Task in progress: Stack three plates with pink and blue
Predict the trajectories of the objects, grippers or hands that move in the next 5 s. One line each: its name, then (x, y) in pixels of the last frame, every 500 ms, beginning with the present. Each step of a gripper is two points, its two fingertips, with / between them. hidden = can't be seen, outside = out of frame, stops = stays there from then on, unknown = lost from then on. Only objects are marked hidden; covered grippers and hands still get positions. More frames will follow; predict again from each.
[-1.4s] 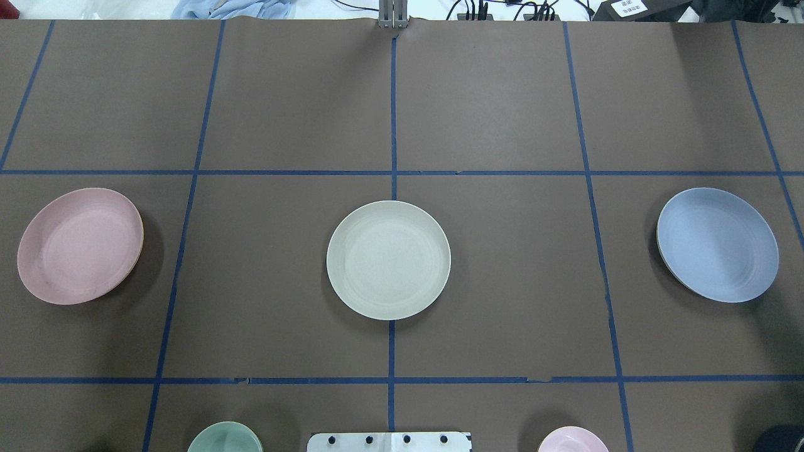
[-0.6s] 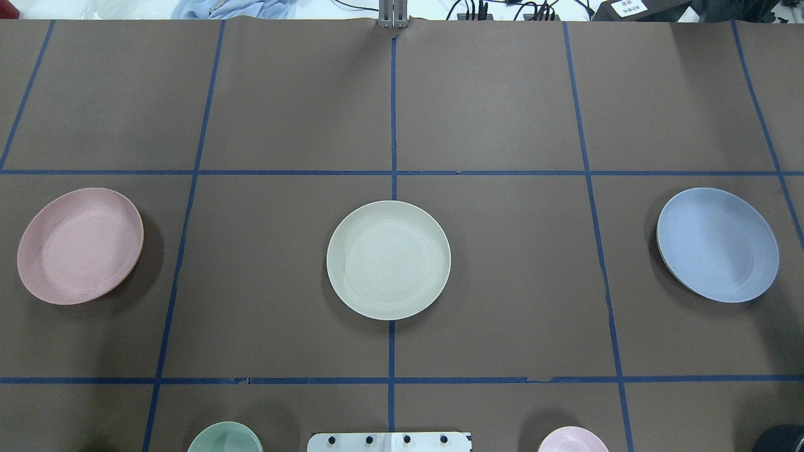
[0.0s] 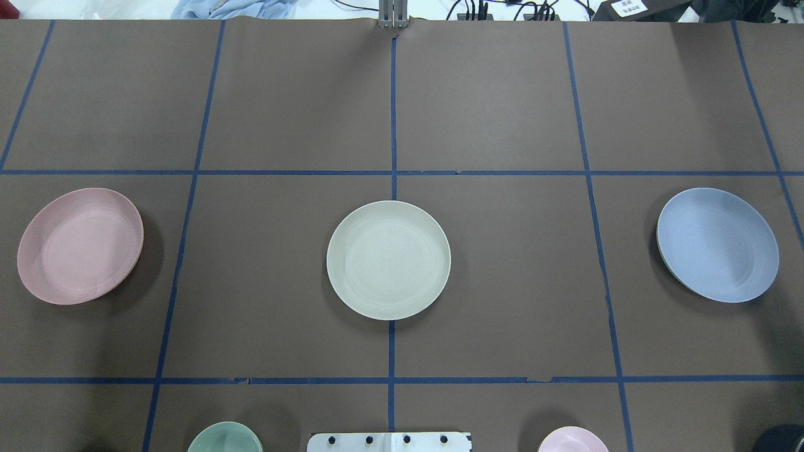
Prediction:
pink plate: (80, 246) (80, 246) (80, 246) (80, 246) (80, 246) (84, 249) (89, 254) (95, 260) (161, 255) (244, 248) (327, 240)
robot's left gripper: outside outside outside outside/(35, 251) (10, 250)/(42, 256) (21, 251)/(45, 255) (35, 257)/(41, 258) (43, 252)/(46, 253) (62, 239)/(63, 239) (129, 214)/(131, 214) (255, 241)/(257, 241)

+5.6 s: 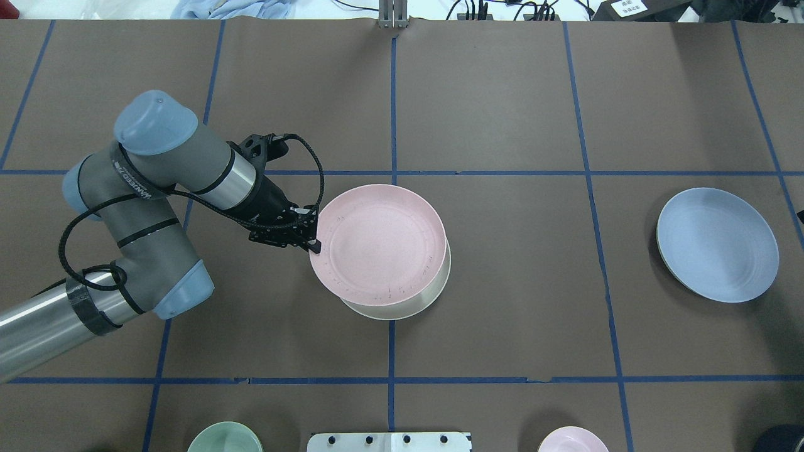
pink plate: (378, 245) (391, 243) (392, 246) (393, 251) (393, 255) stops
robot's left gripper: (315, 248)/(317, 248) (328, 250)/(330, 249) (336, 242)/(338, 242) (334, 246)/(336, 245) (335, 257)/(337, 256) (333, 259)/(338, 259) (318, 250)/(352, 244) (295, 226)/(328, 218) (286, 217)/(320, 208) stops
robot's right gripper: outside outside (803, 224)/outside (802, 224)/outside (801, 224)/outside (801, 224)/outside (792, 225)/outside (781, 227)/outside (778, 236)/outside (767, 240)/(803, 242) (754, 244)/(784, 246)

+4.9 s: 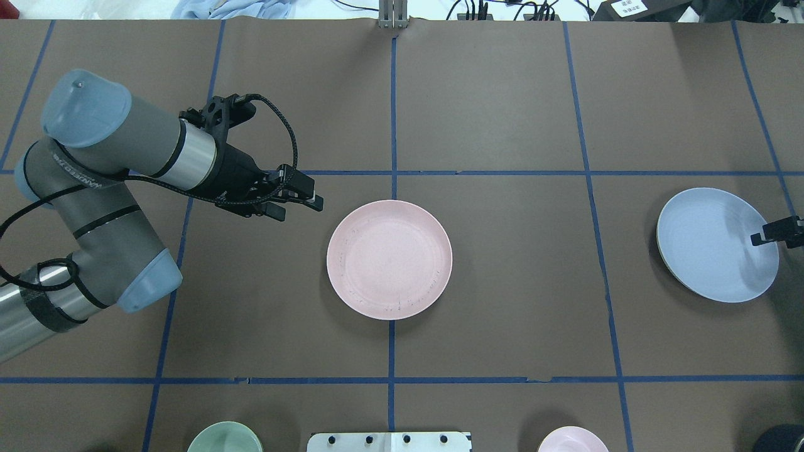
blue plate: (717, 245) (712, 246) (678, 233) (558, 197) (465, 222) (398, 251) (389, 259) stops
robot's left gripper: (285, 215)/(320, 206) (282, 217)/(316, 209) (270, 219)/(304, 211) (209, 220)/(241, 216) (196, 224)/(228, 221) (196, 226)/(228, 223) (196, 226)/(228, 223) (196, 226)/(228, 222) (196, 225)/(227, 222) (157, 213)/(188, 216) (62, 186)/(91, 200)
robot's right gripper: (756, 243)/(790, 246) (760, 246)/(765, 247) (732, 230)/(734, 230) (617, 207)/(619, 208) (487, 227)/(489, 229) (456, 266)/(458, 267) (448, 273)/(450, 274) (446, 272)/(449, 274) (438, 256)/(470, 271) (495, 220)/(536, 237) (627, 198)/(669, 205)

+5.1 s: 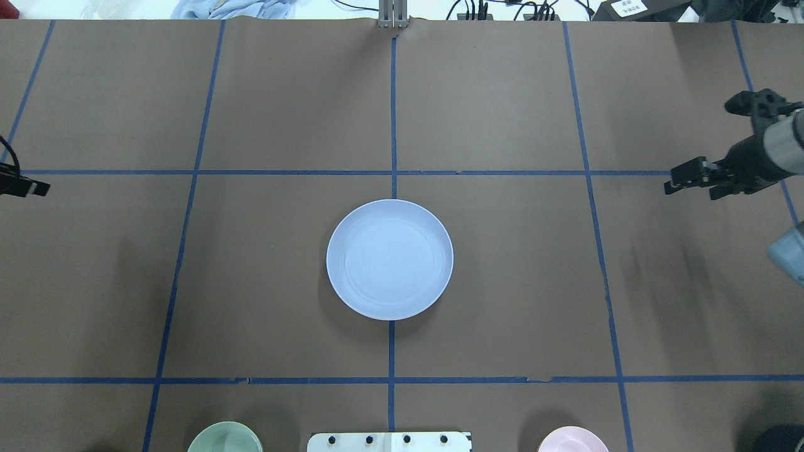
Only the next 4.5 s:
robot's left gripper: (27, 176)/(56, 192) outside outside outside outside outside outside outside outside outside
robot's right gripper: (670, 192)/(713, 197) outside outside outside outside outside outside outside outside outside

